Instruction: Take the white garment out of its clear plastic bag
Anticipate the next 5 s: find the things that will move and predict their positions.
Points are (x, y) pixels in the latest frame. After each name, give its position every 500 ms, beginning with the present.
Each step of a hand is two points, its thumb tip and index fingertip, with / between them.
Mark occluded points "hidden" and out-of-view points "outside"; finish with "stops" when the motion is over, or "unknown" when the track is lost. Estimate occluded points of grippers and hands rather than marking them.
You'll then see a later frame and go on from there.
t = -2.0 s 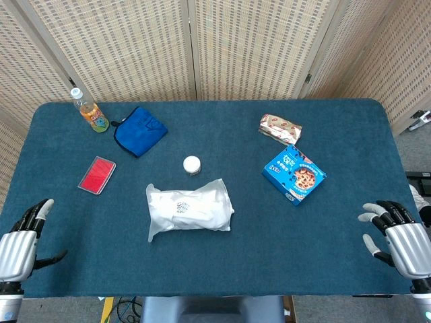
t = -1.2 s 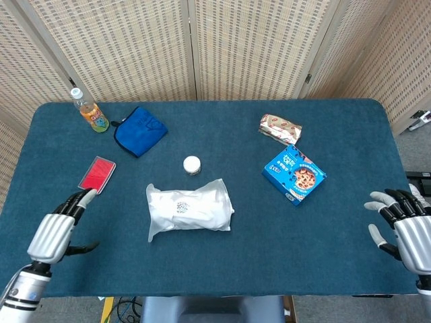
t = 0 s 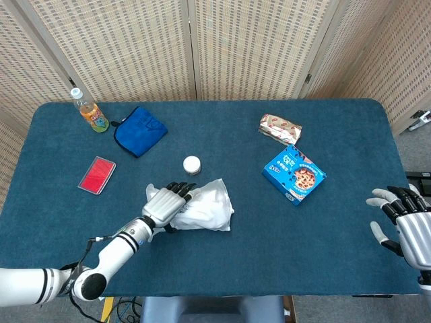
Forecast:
clear plastic bag: (190, 209) (188, 209) (207, 215) (225, 220) (233, 223) (236, 225) (235, 224) (234, 224) (229, 219) (231, 222) (232, 223)
white garment: (191, 209) (191, 207) (211, 213) (229, 218) (237, 221) (240, 223) (239, 222) (238, 222) (233, 219) (234, 222) (234, 223)
left robot hand: (174, 230)/(199, 192) (185, 219)/(195, 198) (198, 230)/(208, 203) (214, 237)/(225, 208) (221, 241)/(234, 212) (224, 242)/(238, 213) (224, 242)/(238, 213) (223, 242)/(237, 213) (217, 236)/(234, 212) (201, 230)/(227, 196) (179, 229)/(209, 197)
right robot hand: (372, 223)/(367, 201) (366, 223)/(360, 203) (338, 223)/(330, 201) (308, 220)/(299, 200) (290, 217)/(278, 199) (282, 218)/(268, 196) (279, 219)/(263, 196) (279, 218)/(271, 201) (279, 215)/(275, 204) (277, 217)/(272, 208) (278, 219)/(274, 209)

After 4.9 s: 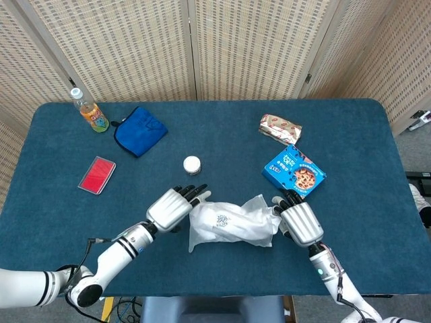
clear plastic bag: (232, 223) (232, 223) (232, 223) (232, 223) (232, 223) (232, 223) (232, 223) (229, 225) (225, 225) (212, 220) (191, 212)
white garment: (234, 223) (234, 223) (234, 223) (234, 223) (234, 223) (234, 223) (234, 223) (232, 225) (229, 226) (231, 220) (254, 211)
left robot hand: (179, 229)/(210, 193) (177, 234)/(199, 220) (184, 244)/(202, 244) (194, 246)/(212, 249) (198, 246)/(215, 244) (200, 247)/(210, 245) (198, 247)/(202, 247) (194, 245)/(198, 245) (190, 241)/(194, 242) (172, 230)/(175, 230) (152, 220)/(155, 219)
right robot hand: (278, 219)/(274, 209) (278, 219)/(274, 209) (278, 219)/(273, 210) (278, 219)/(273, 211) (278, 219)/(273, 211) (278, 219)/(273, 211) (278, 219)/(273, 212) (277, 220)/(272, 213) (278, 221)/(273, 214) (294, 208)/(292, 201) (326, 191)/(324, 182)

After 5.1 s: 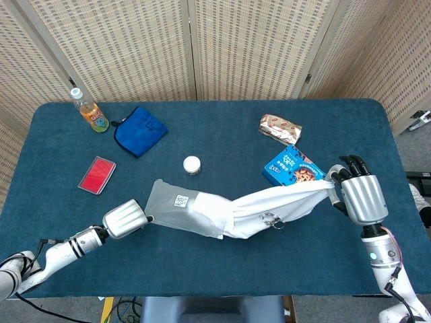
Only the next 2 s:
clear plastic bag: (188, 211) (175, 207) (182, 200) (192, 194) (191, 196)
white garment: (257, 210) (280, 212) (280, 220) (271, 225) (271, 225)
left robot hand: (149, 219)/(152, 218) (135, 215)/(139, 214) (141, 217)/(147, 212) (140, 223)/(155, 203) (127, 227)/(150, 189)
right robot hand: (331, 188)/(329, 179) (360, 180)/(359, 169) (341, 186)/(339, 175) (300, 203)/(295, 182) (296, 214)/(282, 168)

